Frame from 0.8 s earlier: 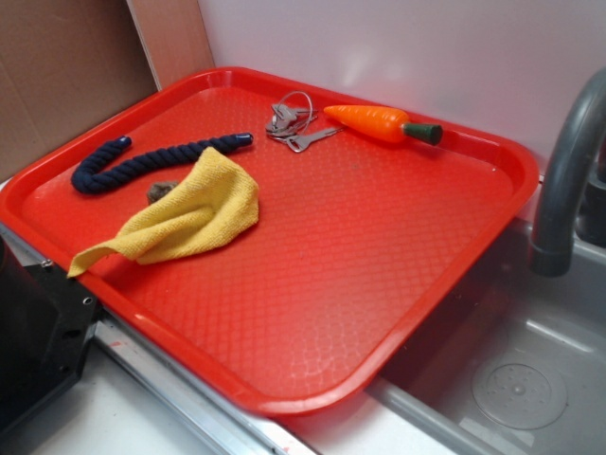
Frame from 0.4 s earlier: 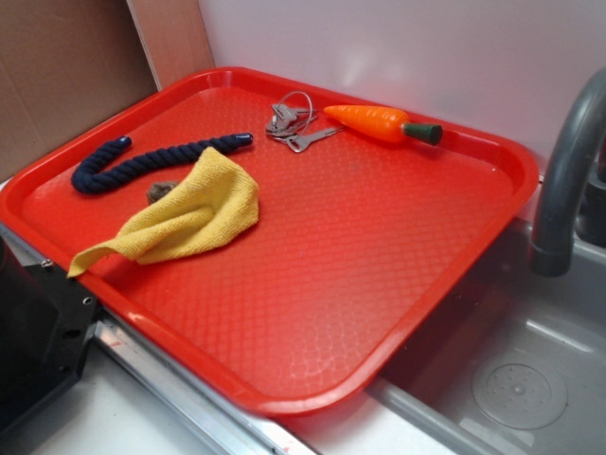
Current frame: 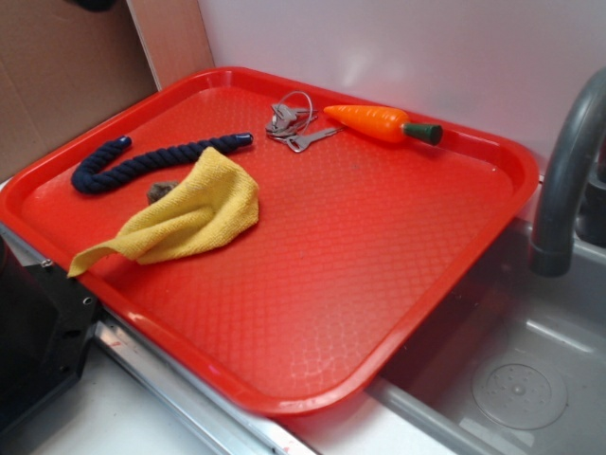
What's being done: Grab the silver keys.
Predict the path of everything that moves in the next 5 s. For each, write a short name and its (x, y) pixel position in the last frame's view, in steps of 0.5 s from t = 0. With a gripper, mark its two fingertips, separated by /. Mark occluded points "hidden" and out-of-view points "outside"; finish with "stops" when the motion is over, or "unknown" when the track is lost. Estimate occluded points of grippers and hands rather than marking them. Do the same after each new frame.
silver keys on a wire ring: (295, 125) (295, 125) (295, 125) (295, 125) (295, 125) (295, 125) (297, 128) (304, 133) (305, 135) (266, 143) (231, 138)
robot's right gripper: outside/(115, 10) (152, 11)/(183, 26) (152, 12)/(184, 28) (210, 33)/(235, 52) (245, 60)/(266, 79) (274, 98)/(294, 114) (289, 119)/(302, 138) (299, 130)/(308, 147) (297, 133)/(306, 146) (247, 125)/(258, 132) (219, 99)/(230, 102)

